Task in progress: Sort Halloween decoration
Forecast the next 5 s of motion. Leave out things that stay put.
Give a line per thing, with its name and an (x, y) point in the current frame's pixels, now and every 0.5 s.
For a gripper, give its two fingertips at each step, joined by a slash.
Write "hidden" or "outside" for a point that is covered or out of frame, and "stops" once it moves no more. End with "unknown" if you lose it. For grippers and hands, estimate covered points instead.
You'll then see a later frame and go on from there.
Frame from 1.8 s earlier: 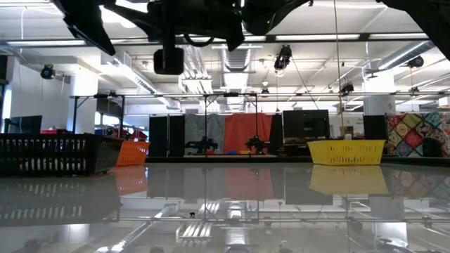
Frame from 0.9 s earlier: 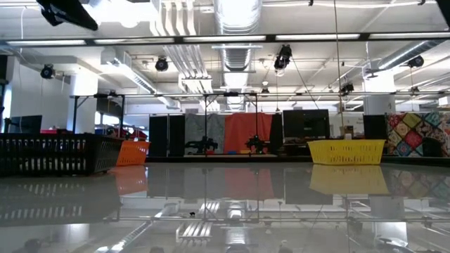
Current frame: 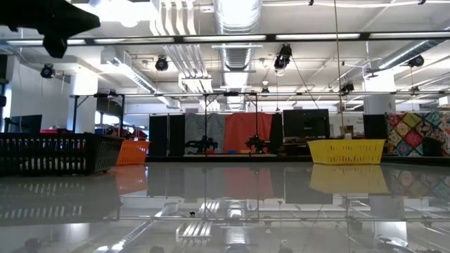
robot's left gripper: (99, 20)/(99, 17) (111, 37)/(110, 34) (113, 50)/(112, 47) (115, 68)/(113, 65) (116, 73)/(114, 71) (117, 86)/(115, 84) (117, 90)/(116, 87) (118, 89)/(116, 87) (118, 87)/(116, 86) (117, 90)/(115, 89) (117, 93)/(115, 92)
robot's right gripper: outside outside outside outside outside (357, 2)/(347, 12) (378, 20)/(366, 28) outside outside (386, 46)/(376, 53) (377, 61)/(368, 66)

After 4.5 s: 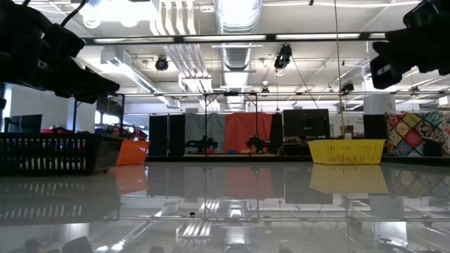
robot's left gripper: (117, 90)/(115, 89) (117, 93)/(115, 92) (117, 99)/(115, 98) (117, 100)/(115, 99) (117, 90)/(115, 89) (115, 68)/(114, 66) (115, 64)/(113, 62) stops
robot's right gripper: (386, 46)/(376, 53) (377, 61)/(368, 66) (377, 62)/(369, 67) (377, 62)/(369, 67) (377, 61)/(369, 66) (377, 57)/(369, 63) (377, 59)/(368, 64) stops

